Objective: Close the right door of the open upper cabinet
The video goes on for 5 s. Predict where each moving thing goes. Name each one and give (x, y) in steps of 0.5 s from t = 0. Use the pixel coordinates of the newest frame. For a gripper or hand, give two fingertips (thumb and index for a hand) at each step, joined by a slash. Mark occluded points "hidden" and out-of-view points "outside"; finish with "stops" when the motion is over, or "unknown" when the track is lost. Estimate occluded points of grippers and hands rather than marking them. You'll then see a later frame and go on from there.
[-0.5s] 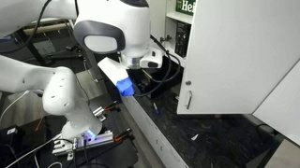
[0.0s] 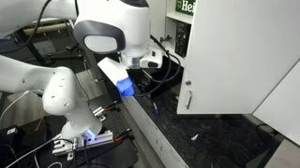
gripper: (143, 96)/(131, 84) (143, 96)/(131, 84) (143, 96)/(131, 84) (143, 96)/(131, 84) (143, 96)/(131, 84) (145, 93)/(134, 81) (146, 88)/(137, 77) (153, 84)/(145, 72) (163, 78)/(155, 67) (175, 69)/(166, 60) (181, 70)/(172, 61)

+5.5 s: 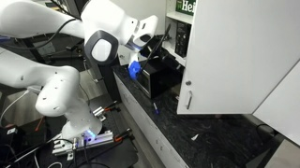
white cabinet door with metal handle: (236, 52) (236, 52) (235, 52) (235, 51) (235, 50) (236, 49) (237, 49) (240, 48) (242, 48) (243, 47) (244, 47)
human hand: outside (8, 128)/(15, 125) outside outside (12, 126)/(20, 123) (12, 127)/(19, 123) (11, 127)/(18, 123) (9, 127)/(16, 123) stops
gripper: (183, 68)/(175, 60) (186, 68)/(177, 60) (186, 69)/(177, 61) (184, 66)/(174, 58) (182, 64)/(172, 57) (188, 66)/(177, 60) (192, 66)/(181, 61) (190, 59)/(178, 55) (191, 55)/(179, 52) (191, 53)/(179, 50) (187, 52)/(175, 47)

